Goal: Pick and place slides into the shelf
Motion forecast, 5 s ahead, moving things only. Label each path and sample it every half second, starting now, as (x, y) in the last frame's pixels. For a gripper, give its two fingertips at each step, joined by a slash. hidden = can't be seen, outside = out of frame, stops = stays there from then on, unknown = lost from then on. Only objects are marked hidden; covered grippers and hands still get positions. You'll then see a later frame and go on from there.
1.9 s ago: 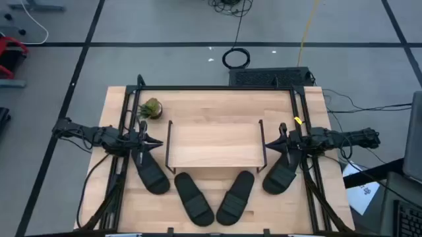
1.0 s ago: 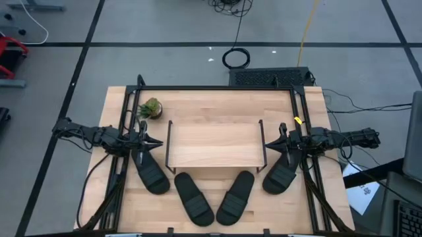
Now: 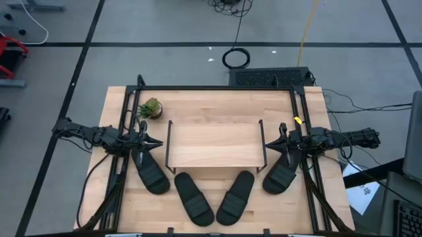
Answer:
robot's left gripper: (163, 143)/(163, 145) (163, 143)/(163, 144) (163, 143)/(163, 145) (163, 143)/(163, 144) (163, 141)/(163, 143) (163, 136)/(163, 137) stops
robot's right gripper: (266, 146)/(266, 146) (266, 146)/(266, 146) (266, 146)/(266, 146) (266, 146)/(266, 146) (266, 146)/(266, 146) (267, 143)/(267, 143) (280, 123)/(280, 122) (291, 129)/(292, 125) (287, 150)/(288, 143) (282, 165)/(284, 159) (283, 171)/(286, 166)

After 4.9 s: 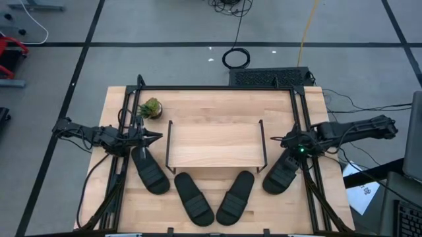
black slide sandal: (282, 170) (281, 170) (281, 170) (282, 170) (287, 165) (286, 152) (279, 136) (263, 126) (251, 127) (242, 132) (245, 138)
robot's right gripper: (283, 170)/(286, 165) (282, 174)/(285, 169) (279, 181)/(281, 177) (277, 178)/(277, 178) (286, 174)/(286, 174) (288, 162)/(288, 162) (281, 149)/(281, 149) (264, 143)/(264, 143) (254, 139)/(254, 139) (241, 141)/(241, 141) (250, 148)/(250, 148)

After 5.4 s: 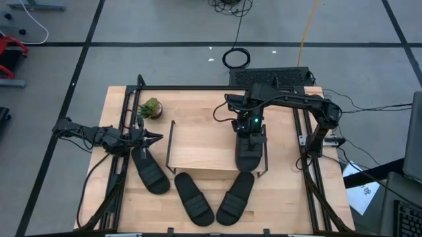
black slide sandal: (249, 142) (250, 146) (248, 149) (247, 151) (247, 149) (246, 143) stops
robot's right gripper: (250, 151)/(250, 151) (251, 155)/(250, 155) (246, 156)/(246, 156) (248, 159)/(248, 158) (246, 158)/(245, 154) (248, 152)/(247, 144) (250, 139)/(249, 128) (255, 124)/(254, 123) (256, 151)/(256, 151) (267, 133)/(267, 133) (271, 148)/(271, 148)

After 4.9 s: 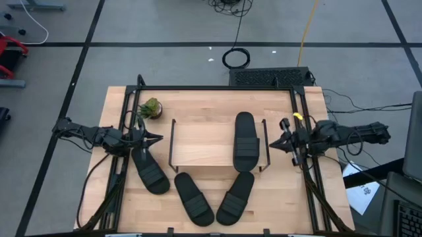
robot's left gripper: (163, 137)/(164, 138) (163, 136)/(163, 137) (146, 119)/(146, 120) (141, 113)/(141, 113) (143, 148)/(143, 148) (149, 157)/(149, 157) (148, 159)/(151, 163) (148, 159)/(154, 169) (149, 165)/(154, 177) (154, 171)/(158, 185) (153, 182)/(153, 183)
robot's right gripper: (269, 146)/(269, 146) (271, 152)/(271, 152) (271, 154)/(271, 154) (271, 154)/(271, 154) (271, 155)/(271, 155) (275, 160)/(275, 160) stops

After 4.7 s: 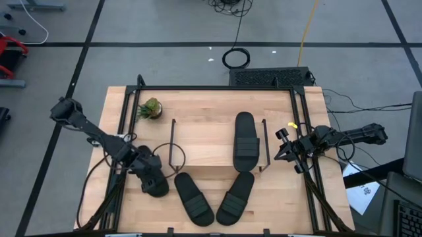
black slide sandal: (151, 172) (150, 174) (148, 157) (151, 149) (160, 141) (173, 129) (187, 118) (196, 116) (199, 130) (201, 141) (199, 144)
robot's left gripper: (153, 175)/(155, 186) (153, 184)/(153, 184) (151, 173)/(151, 173) (155, 163)/(155, 163) (161, 160)/(161, 160) (167, 136)/(167, 136) (185, 126)/(185, 126) (194, 131)/(194, 131) (196, 144)/(196, 144) (200, 152)/(200, 152) (199, 152)/(199, 152)

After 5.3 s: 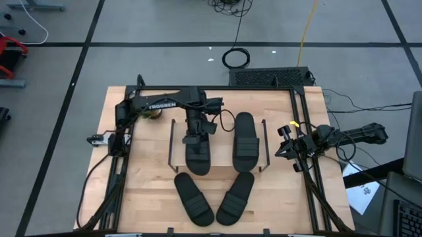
robot's left gripper: (196, 154)/(196, 154) (198, 150)/(197, 151) (199, 145)/(197, 152) (202, 135)/(198, 147) (196, 125)/(191, 140) (173, 126)/(173, 128) (178, 146)/(178, 146) (183, 150)/(183, 150) (171, 144)/(171, 144) (172, 148)/(172, 148) (171, 148)/(171, 149)
robot's right gripper: (275, 156)/(275, 156) (275, 156)/(275, 156) (275, 156)/(275, 156) (276, 155)/(276, 155) (276, 155)/(276, 155) (276, 156)/(276, 156) (275, 156)/(275, 156) (274, 154)/(274, 154) (268, 150)/(268, 150) (266, 152)/(266, 152) (264, 197)/(264, 197)

